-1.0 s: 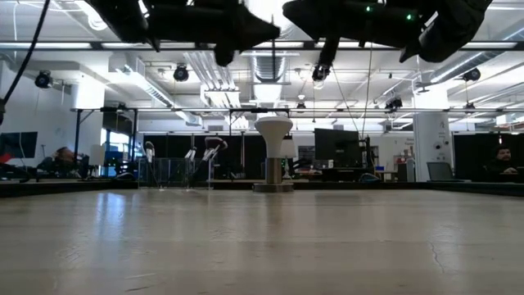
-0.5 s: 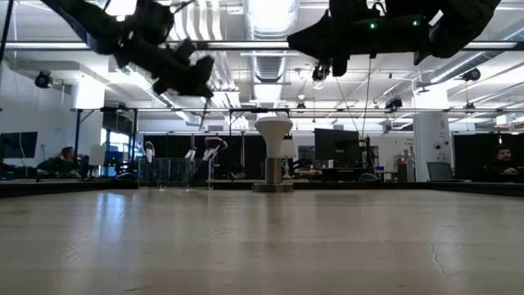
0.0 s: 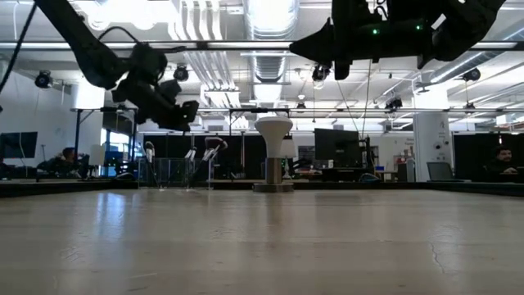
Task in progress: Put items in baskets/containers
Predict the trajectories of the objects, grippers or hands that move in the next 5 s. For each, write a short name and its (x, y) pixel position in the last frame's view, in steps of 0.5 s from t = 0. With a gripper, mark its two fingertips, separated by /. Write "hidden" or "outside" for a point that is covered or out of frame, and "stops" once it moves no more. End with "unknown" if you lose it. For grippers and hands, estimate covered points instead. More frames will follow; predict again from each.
thin dark pen-like tool: (182, 143) (180, 155) (180, 166) stops
robot's left gripper: (187, 128)/(188, 128) (183, 146)/(184, 146) (175, 153)/(177, 153) (175, 143)/(180, 143) (202, 112)/(202, 112) (189, 94)/(189, 94) (173, 91)/(173, 91) (157, 91)/(157, 91) (143, 93)/(143, 93) (141, 99)/(141, 99) (141, 101)/(141, 101)
robot's right gripper: (289, 49)/(289, 49) (290, 51)/(290, 51) (290, 52)/(290, 52) (291, 56)/(291, 56) (303, 93)/(303, 93) (343, 77)/(343, 77) (383, 76)/(383, 76) (402, 72)/(402, 72) (399, 89)/(399, 89) (399, 92)/(399, 92) (398, 94)/(398, 94)

